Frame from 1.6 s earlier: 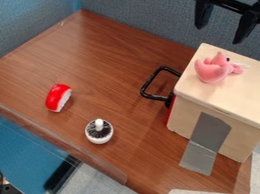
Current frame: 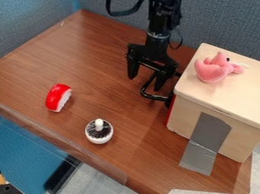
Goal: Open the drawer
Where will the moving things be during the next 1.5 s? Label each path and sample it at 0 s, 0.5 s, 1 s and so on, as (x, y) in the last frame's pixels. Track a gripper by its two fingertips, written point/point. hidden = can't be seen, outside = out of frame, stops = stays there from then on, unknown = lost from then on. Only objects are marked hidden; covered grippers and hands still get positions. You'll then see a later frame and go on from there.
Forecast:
wooden drawer with red front and black handle: (204, 100) (192, 95) (180, 90) (167, 84)
black robot gripper: (131, 79)/(156, 90) (129, 74)/(143, 80) (124, 69)/(130, 71) (114, 62)/(119, 64)

